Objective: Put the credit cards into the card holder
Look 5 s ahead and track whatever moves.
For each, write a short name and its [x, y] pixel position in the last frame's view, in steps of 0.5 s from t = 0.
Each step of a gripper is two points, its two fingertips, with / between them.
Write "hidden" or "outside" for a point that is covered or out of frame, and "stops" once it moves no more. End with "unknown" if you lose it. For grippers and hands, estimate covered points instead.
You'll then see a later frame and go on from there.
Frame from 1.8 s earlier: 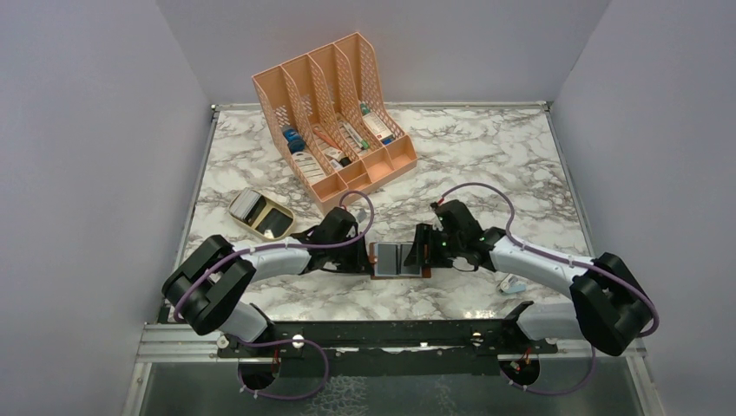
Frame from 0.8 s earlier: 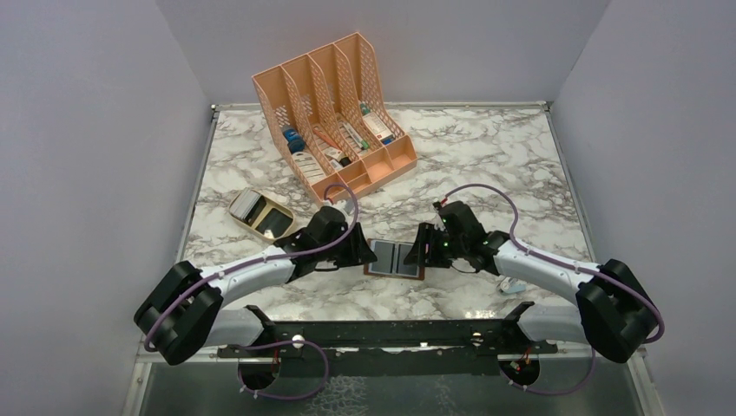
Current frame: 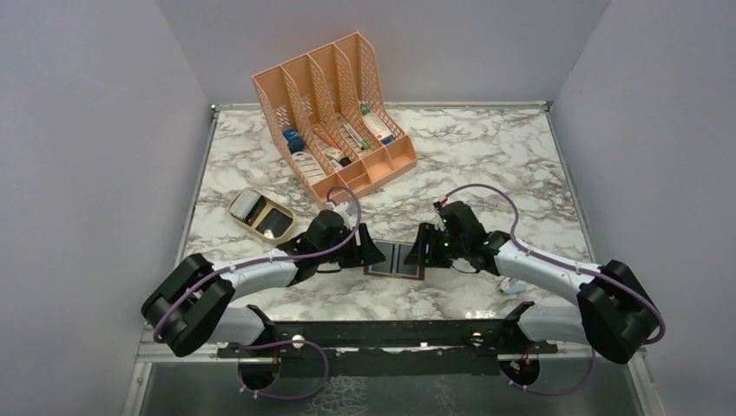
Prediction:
robot's left gripper: [370, 259]/[384, 258] [371, 264]/[386, 263] [373, 264]/[388, 263] [372, 259]/[387, 257] [375, 263]/[389, 261] [375, 265]/[390, 263] [381, 260]/[396, 258] [399, 254]/[413, 253] [407, 253]/[420, 252] [384, 257]/[387, 257] [367, 266]/[369, 266]
robot's right gripper: [405, 261]/[419, 263] [405, 261]/[419, 263] [405, 261]/[419, 263] [405, 261]/[419, 263] [405, 261]/[418, 263] [405, 261]/[418, 263] [404, 261]/[419, 263] [412, 255]/[430, 257] [424, 247]/[442, 251] [408, 257]/[423, 259] [404, 259]/[419, 262]

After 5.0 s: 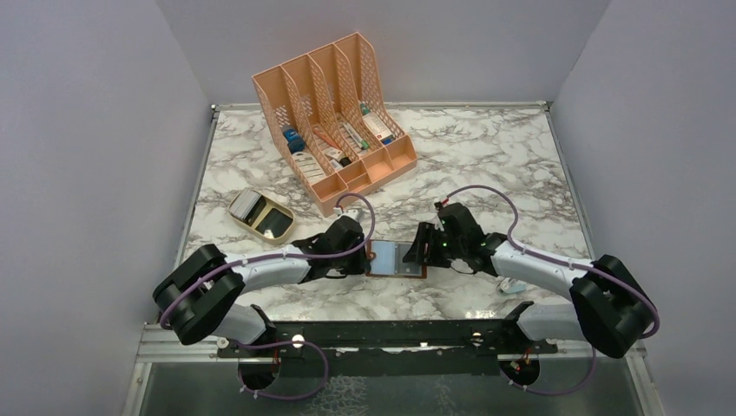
black credit card: [254, 209] [254, 209] [254, 209] hidden hidden hidden hidden hidden hidden hidden [299, 197]
robot's left gripper: [367, 266]/[369, 266] [367, 266]/[371, 266] [335, 212]/[346, 215] [263, 185]/[276, 188] [246, 189]/[261, 196] [247, 194]/[262, 201] [244, 197]/[255, 203] [246, 199]/[252, 202] [249, 202]/[250, 202] [255, 194]/[255, 194] [275, 185]/[275, 185]

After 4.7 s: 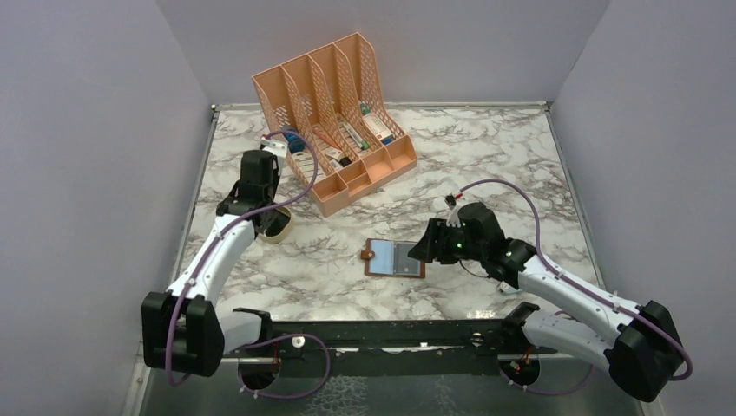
black credit card: hidden [299, 197] [339, 230] [366, 250] [383, 264] stops
robot's left gripper: [257, 188]/[257, 188] [296, 191]/[296, 191] [333, 223]/[333, 223] [367, 243]/[367, 243] [379, 253]/[379, 253] stops

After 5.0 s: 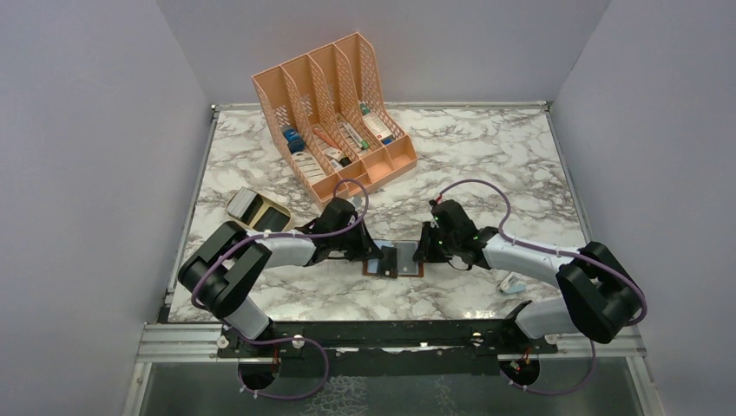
robot's right gripper: [414, 258]/[418, 258] [413, 259]/[417, 259] [412, 260]/[415, 260] [411, 262]/[415, 262] [411, 263]/[415, 263] [415, 268]/[419, 269] [411, 273]/[418, 275] [413, 279]/[418, 281] [406, 265]/[415, 267] stops

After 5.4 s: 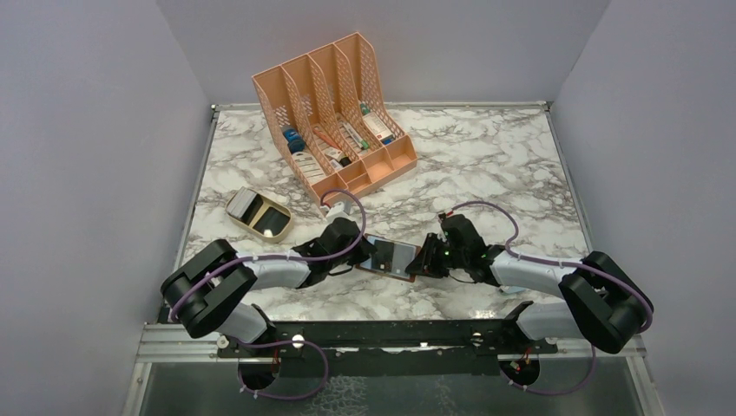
black credit card: [383, 255] [384, 256] [388, 258] [393, 260] [395, 261] [396, 261] [397, 261] [398, 261] stops
robot's left gripper: [375, 248]/[375, 248] [378, 249]/[378, 249] [381, 250]/[381, 250] [387, 254]/[391, 254] [361, 247]/[376, 245] [377, 250]/[380, 250] [384, 254]/[384, 254] [386, 257]/[386, 257] [390, 260]/[390, 260] [371, 253]/[383, 253] [351, 258]/[372, 262]

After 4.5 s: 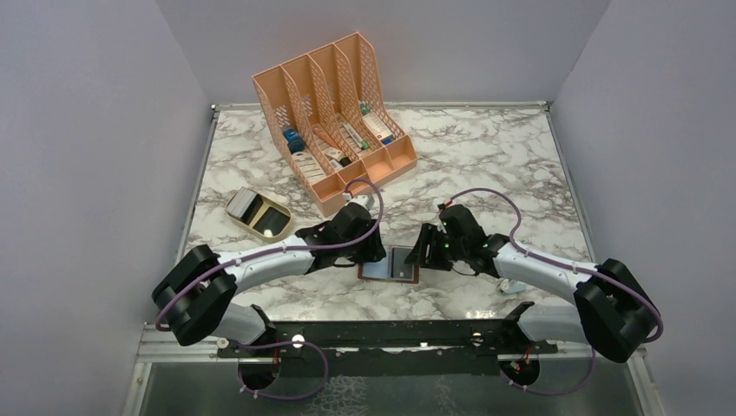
brown leather card holder: [389, 263] [389, 263] [389, 263] [392, 266] [398, 269] stops
black credit card: [403, 263] [403, 263] [403, 263] [406, 268] [411, 273] [418, 275] [418, 275] [417, 275] [415, 275] hidden hidden
robot's left gripper: [373, 253]/[384, 253] [352, 258]/[372, 261] [356, 260]/[360, 261] [361, 259]/[362, 260] [370, 260]/[371, 260] [372, 264]/[373, 265] [369, 270]/[370, 270] [372, 270]/[372, 270] [373, 269]/[374, 269] [382, 269]/[382, 269] [384, 270]/[385, 270]
robot's right gripper: [406, 261]/[421, 264] [402, 260]/[424, 265] [398, 258]/[419, 264] [398, 264]/[417, 269] [393, 261]/[408, 265] [396, 251]/[416, 256] [416, 265]/[441, 271] [410, 263]/[433, 269] [403, 257]/[424, 263] [395, 254]/[411, 260] [399, 265]/[408, 267]

